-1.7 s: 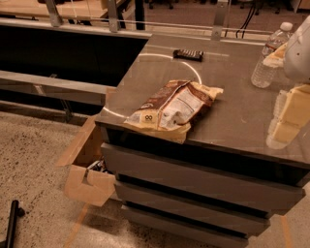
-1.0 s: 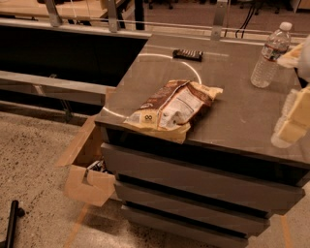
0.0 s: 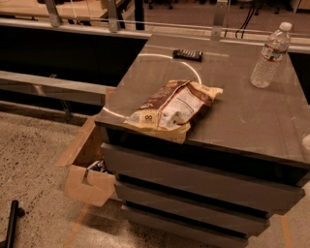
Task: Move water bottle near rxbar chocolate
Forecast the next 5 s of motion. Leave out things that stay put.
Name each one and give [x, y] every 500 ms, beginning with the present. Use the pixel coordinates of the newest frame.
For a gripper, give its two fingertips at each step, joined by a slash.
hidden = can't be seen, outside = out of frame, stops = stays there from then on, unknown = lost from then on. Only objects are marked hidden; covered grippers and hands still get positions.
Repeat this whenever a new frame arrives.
robot gripper: [305, 141]/[308, 69] [302, 136]/[308, 74] [300, 131]/[308, 76] [294, 120]/[308, 75] [281, 99]/[308, 67] [276, 84]/[308, 58] [269, 73]/[308, 51] [262, 67]/[308, 47] [253, 62]/[302, 45] [248, 65]/[291, 50] [249, 63]/[279, 53]

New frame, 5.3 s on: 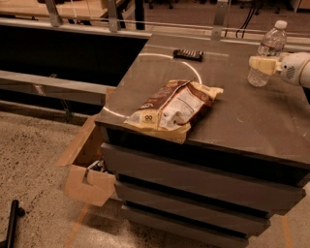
clear plastic water bottle: [267, 55] [260, 38] [249, 30] [236, 27] [227, 26] [224, 27] [221, 30] [218, 33] [217, 35] stops
robot gripper: [251, 61]/[269, 54] [245, 44]/[263, 38] [235, 37]/[252, 32] [223, 35]/[240, 30] [215, 34]/[231, 29] [212, 34]/[228, 29] [209, 37]/[225, 31] [207, 39]/[223, 34] [206, 41]/[222, 36] [204, 43]/[224, 36] [199, 46]/[231, 34]

